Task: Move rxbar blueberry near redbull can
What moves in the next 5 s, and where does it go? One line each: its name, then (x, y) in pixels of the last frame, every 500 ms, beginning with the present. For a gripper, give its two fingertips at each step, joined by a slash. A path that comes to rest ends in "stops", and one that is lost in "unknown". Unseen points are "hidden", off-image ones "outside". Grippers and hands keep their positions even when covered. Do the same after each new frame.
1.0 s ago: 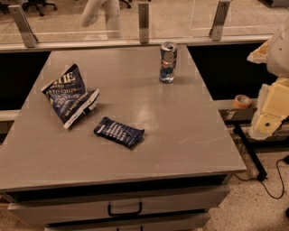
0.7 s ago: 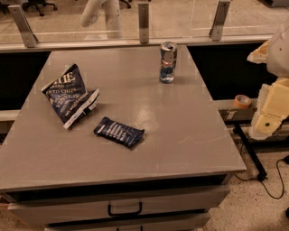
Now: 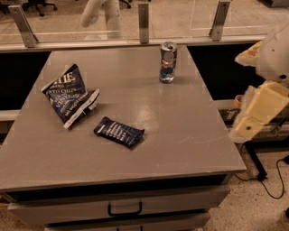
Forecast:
robot gripper: (235, 139)/(237, 60) (177, 151)/(198, 74) (128, 161)/(164, 86) (127, 161)/(163, 86) (121, 162)/(157, 94) (116, 164)/(150, 103) (118, 158)/(141, 114) (120, 151)/(132, 124) (118, 147)/(127, 130) (119, 147)/(127, 130) (126, 140)/(134, 124)

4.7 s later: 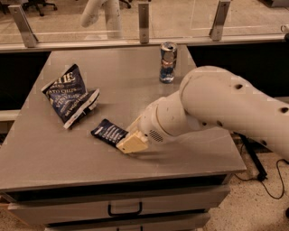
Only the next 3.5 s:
dark blue rxbar blueberry bar: (115, 135) (127, 125) (148, 113) (170, 101) (182, 91) (185, 89) stops
robot gripper: (119, 147)/(127, 130) (130, 136)/(138, 121) (150, 123)/(159, 109) (172, 110)/(179, 97) (184, 98)/(191, 88) (187, 95)/(194, 85) (184, 100)/(201, 81) (182, 110)/(218, 74)

